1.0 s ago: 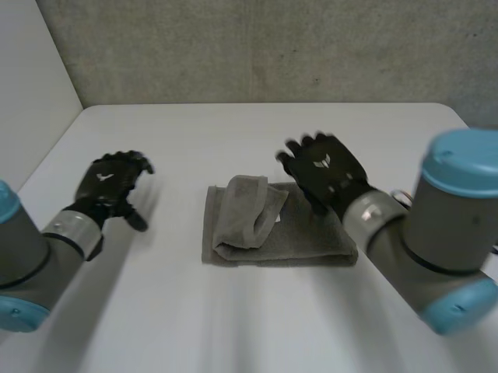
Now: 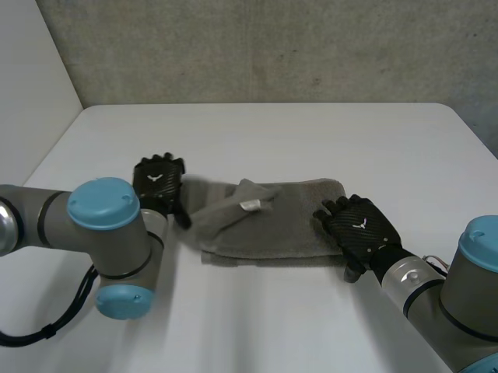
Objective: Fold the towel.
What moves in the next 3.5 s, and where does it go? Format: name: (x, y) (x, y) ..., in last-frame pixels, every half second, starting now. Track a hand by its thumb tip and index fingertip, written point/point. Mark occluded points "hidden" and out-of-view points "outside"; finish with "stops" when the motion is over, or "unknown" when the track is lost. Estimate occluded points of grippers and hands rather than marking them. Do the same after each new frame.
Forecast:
gray towel: (263, 221) (261, 221) (260, 221) (258, 221) (297, 233) (323, 244) (293, 250) (285, 254)
left robot hand: (188, 225)/(183, 169) (187, 223)/(183, 166) (185, 220)/(182, 163) (184, 218)/(182, 161) (188, 221)/(188, 164) (191, 224)/(192, 166) (191, 223)/(193, 165) (215, 259)/(224, 198)
right robot hand: (349, 280)/(315, 214) (348, 276)/(317, 218) (348, 272)/(319, 222) (347, 268)/(321, 225) (387, 262)/(363, 224) (403, 257)/(378, 220) (324, 262)/(285, 206) (309, 273)/(274, 212)

